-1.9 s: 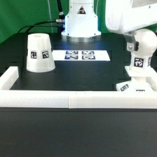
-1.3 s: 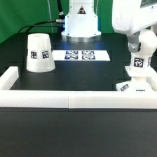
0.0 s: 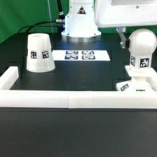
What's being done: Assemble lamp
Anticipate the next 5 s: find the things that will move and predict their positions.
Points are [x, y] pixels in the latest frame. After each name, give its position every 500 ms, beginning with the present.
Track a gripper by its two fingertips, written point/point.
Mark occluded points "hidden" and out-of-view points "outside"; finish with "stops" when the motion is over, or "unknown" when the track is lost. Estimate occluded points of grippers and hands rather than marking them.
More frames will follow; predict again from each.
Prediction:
gripper: [129, 47]/[156, 45] [128, 46]/[156, 47] [130, 44]/[155, 49] [135, 43]/[151, 50] [138, 42]/[150, 50] [131, 44]/[156, 49] [127, 45]/outside [127, 46]/outside [131, 48]/outside [135, 50]/[156, 43] [137, 52]/[150, 43]

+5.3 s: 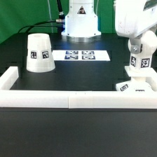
white lamp bulb: [142, 51] [142, 51] [142, 50] [140, 49] [137, 49] [135, 48] stops
white lamp base: [137, 84] [137, 84] [137, 83] [135, 82] [133, 81] [131, 81] stops
gripper: [138, 52]/[147, 44] [137, 51]/[148, 44] [133, 50]/[154, 45] [129, 47]/[155, 45] [124, 46]/[156, 45] [120, 39]/[152, 38] [105, 25]/[136, 24] [85, 25]/[115, 24] [85, 25]/[115, 24] [73, 23]/[100, 22] [66, 27]/[91, 26]

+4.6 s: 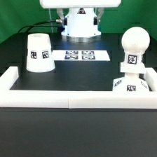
white lamp shade: [40, 53] [40, 53] [40, 53] [40, 53] [40, 53] [40, 53] [43, 53] [42, 52] [56, 42] [68, 32] [78, 25]
gripper: [69, 24]/[96, 24] [66, 27]/[91, 26] [58, 28]/[82, 27] [45, 31]/[68, 29] [42, 35]/[65, 33] [40, 40]/[64, 38] [48, 40]/[57, 39] [52, 40]/[53, 40] [64, 32]/[65, 32] [80, 14]/[82, 14] [81, 15]/[83, 15]

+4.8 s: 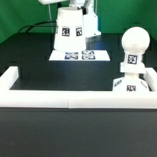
white lamp bulb: [135, 48] [135, 48] [135, 48] [135, 48] [141, 49] [145, 49] [139, 50] [137, 50] [136, 50] [135, 50] [134, 50]
white lamp base: [131, 81] [131, 81] [131, 81] [131, 81] [136, 83] [138, 83] [135, 84] [133, 83] [132, 83] [131, 83] [130, 84]
white lamp shade: [70, 30] [89, 17] [108, 4] [114, 3] [123, 4] [131, 2] [132, 2] [134, 12] [136, 26] [136, 31] [136, 42]
gripper: [80, 15]/[82, 15] [93, 7]/[95, 7] outside outside outside outside outside outside [151, 6]/[154, 6] [152, 11]/[155, 10] [151, 23]/[154, 23]

